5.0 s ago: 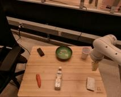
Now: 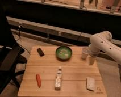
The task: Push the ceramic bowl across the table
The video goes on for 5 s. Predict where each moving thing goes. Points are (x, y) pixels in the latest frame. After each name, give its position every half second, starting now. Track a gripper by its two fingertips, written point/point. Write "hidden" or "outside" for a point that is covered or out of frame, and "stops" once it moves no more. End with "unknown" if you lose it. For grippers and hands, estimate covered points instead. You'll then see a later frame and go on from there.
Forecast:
robot's right gripper: (90, 64)/(87, 52) (90, 64)/(86, 51) (89, 63)/(86, 51) (89, 63)/(85, 50) (88, 62)/(84, 50) (88, 62)/(84, 50) (87, 61)/(84, 50) (86, 59)/(84, 53) (84, 55)/(84, 54) (83, 55)/(83, 54) (83, 54)/(82, 54)

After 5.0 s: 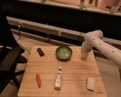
robot's right gripper: (83, 54)/(82, 54) (82, 54)/(82, 54) (82, 54)/(81, 54) (81, 54)/(81, 54) (80, 55)/(80, 54) (80, 55)/(80, 54) (79, 55)/(79, 54) (79, 55)/(79, 54) (78, 55)/(78, 54) stops

